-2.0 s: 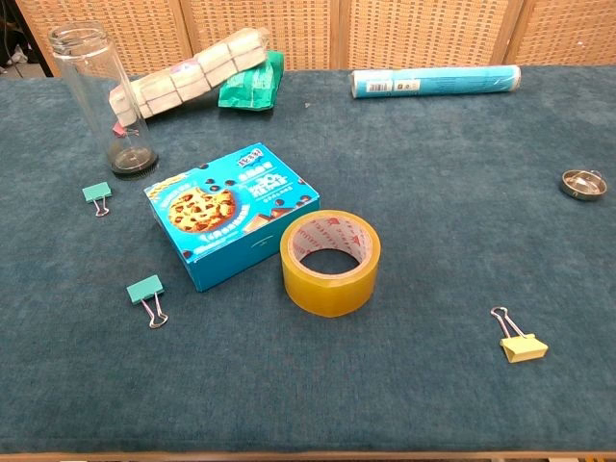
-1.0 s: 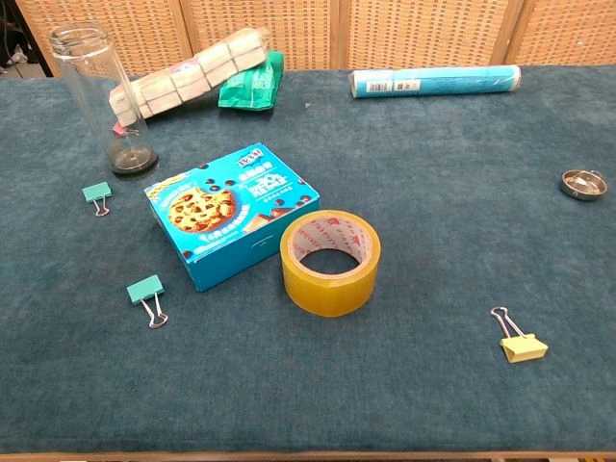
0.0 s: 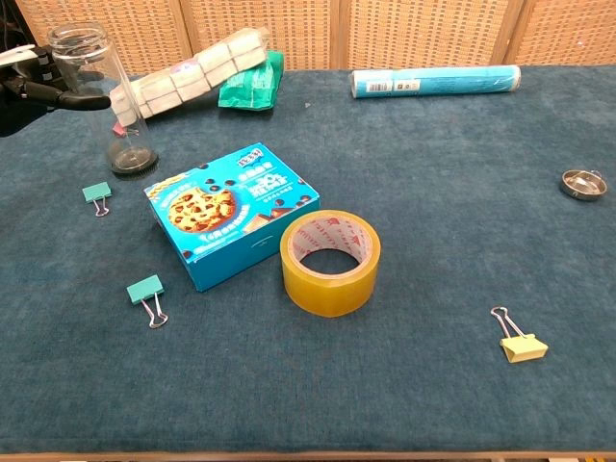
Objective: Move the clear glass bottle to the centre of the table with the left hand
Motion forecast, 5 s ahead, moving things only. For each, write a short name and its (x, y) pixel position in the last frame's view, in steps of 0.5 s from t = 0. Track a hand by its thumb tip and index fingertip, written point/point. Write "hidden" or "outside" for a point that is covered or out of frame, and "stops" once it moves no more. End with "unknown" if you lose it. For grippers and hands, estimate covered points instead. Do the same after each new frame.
clear glass bottle: (105, 100) (109, 97) (126, 80) (199, 40) (301, 48) (329, 83) (339, 105) (335, 111) (324, 110) stops
left robot hand: (110, 102)/(96, 48) (124, 88)/(117, 43) (140, 66)/(145, 32) (212, 10)/(218, 0) (324, 14)/(315, 6) (355, 66)/(343, 34) (365, 95)/(352, 51) (359, 98)/(348, 40) (314, 40)/(304, 0) (219, 0)/(202, 0) outside

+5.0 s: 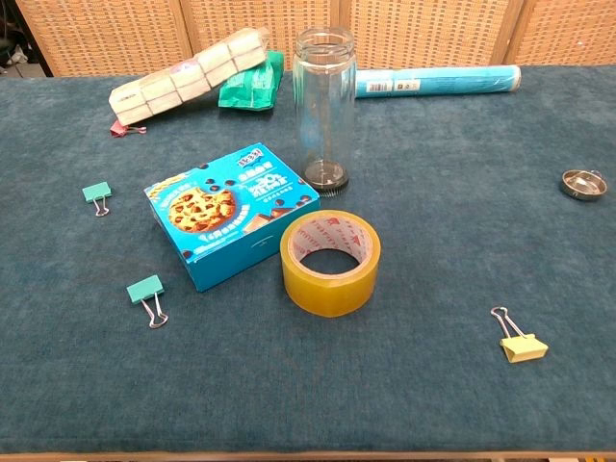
small metal tea strainer: (583, 185) (583, 185) (583, 185) (583, 185) (583, 185) (583, 185) (583, 180) (582, 158) (573, 92) (511, 1) (398, 0)
right robot hand: outside outside (612, 176)/(594, 143) (596, 179)/(579, 151) (587, 178)/(577, 158) (583, 179)/(578, 166) (581, 173)/(582, 166) (581, 150)/(583, 143) (576, 81)/(577, 74) outside outside

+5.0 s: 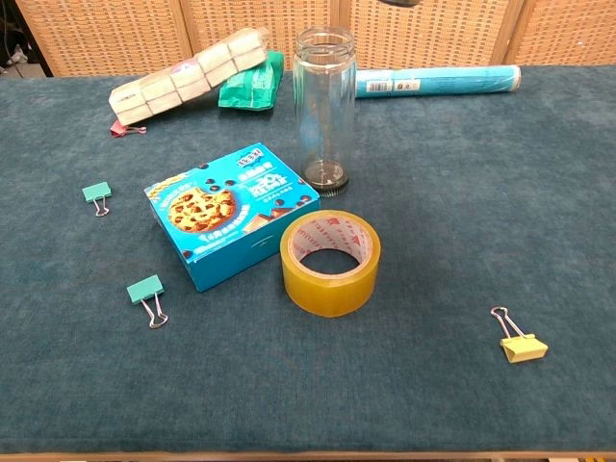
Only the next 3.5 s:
small metal tea strainer: (398, 0) (329, 8) (328, 20) (323, 29) (323, 39) (325, 40) stops
right robot hand: outside outside (324, 6)/(326, 1) (320, 12)/(321, 6) (317, 22)/(319, 16) (321, 25)/(322, 18) (319, 13)/(322, 4) outside

